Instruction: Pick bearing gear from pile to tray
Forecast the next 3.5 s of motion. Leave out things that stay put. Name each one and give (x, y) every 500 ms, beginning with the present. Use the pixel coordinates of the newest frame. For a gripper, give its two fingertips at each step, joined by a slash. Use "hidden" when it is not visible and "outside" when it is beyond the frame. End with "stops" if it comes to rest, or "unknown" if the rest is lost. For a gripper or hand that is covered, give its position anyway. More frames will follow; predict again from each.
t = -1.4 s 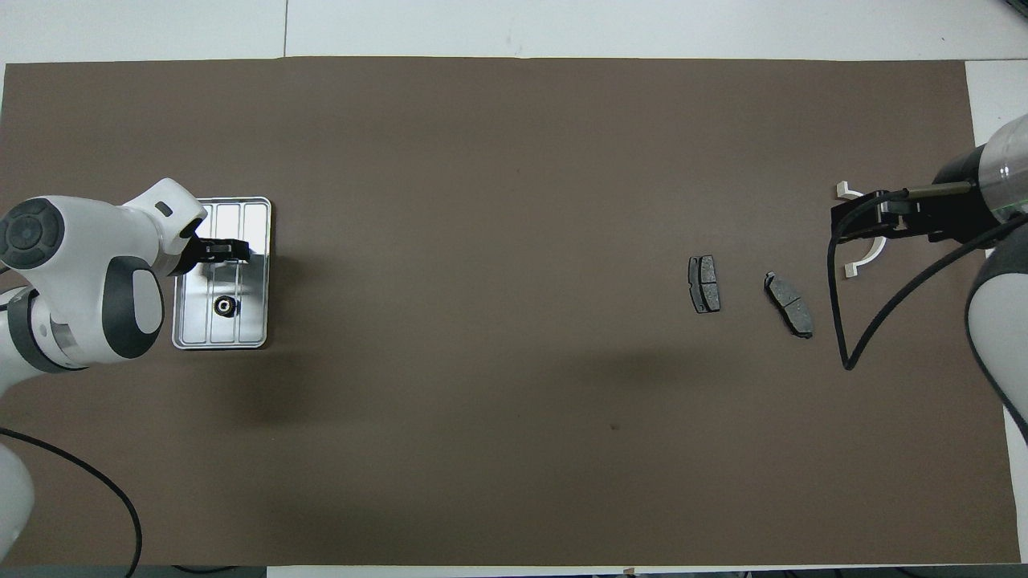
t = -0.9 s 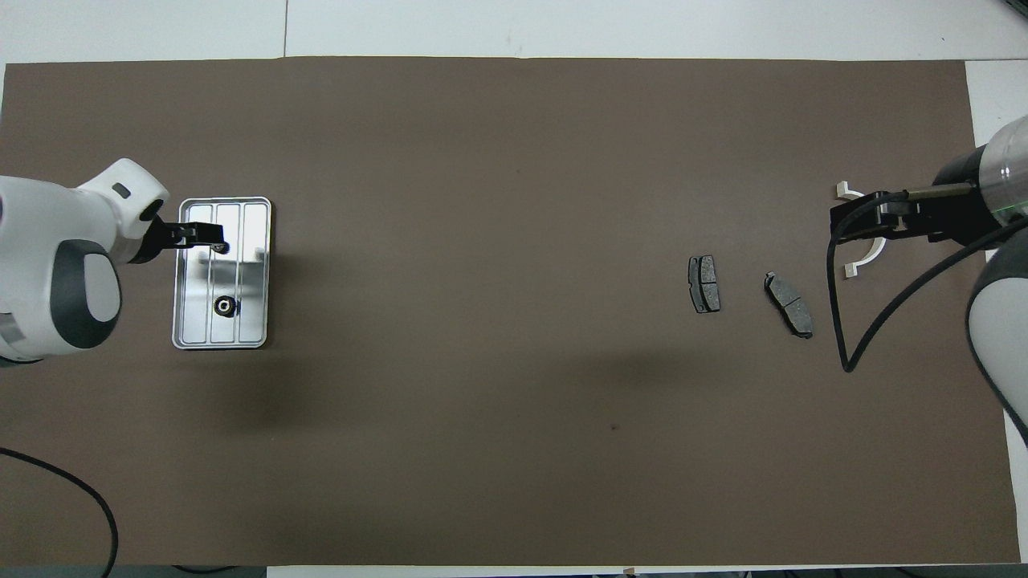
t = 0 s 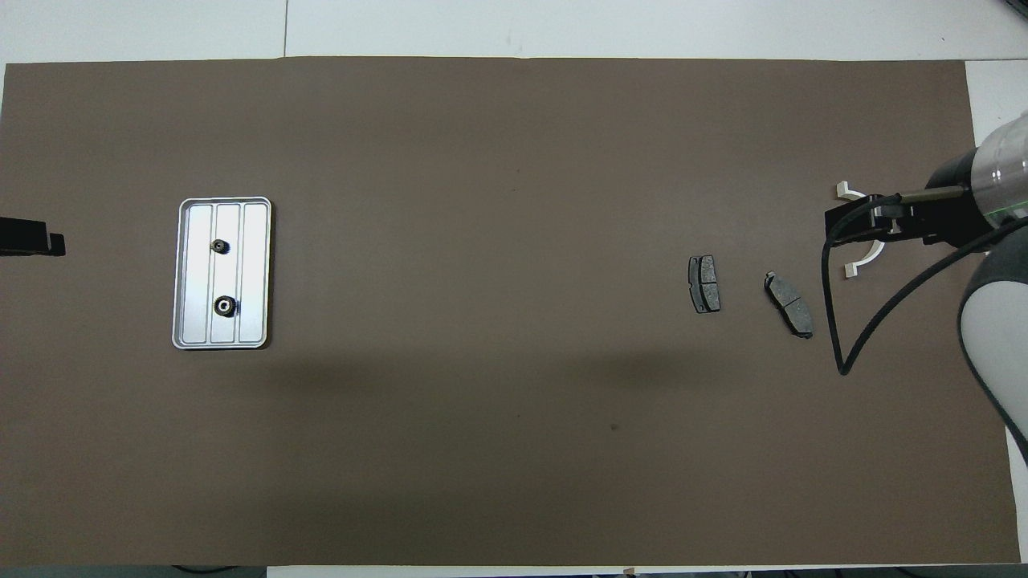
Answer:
robot's left gripper: (50, 244)/outside (107, 246)/(26, 251) (93, 257)/(9, 262) (107, 268)/(19, 268) stops

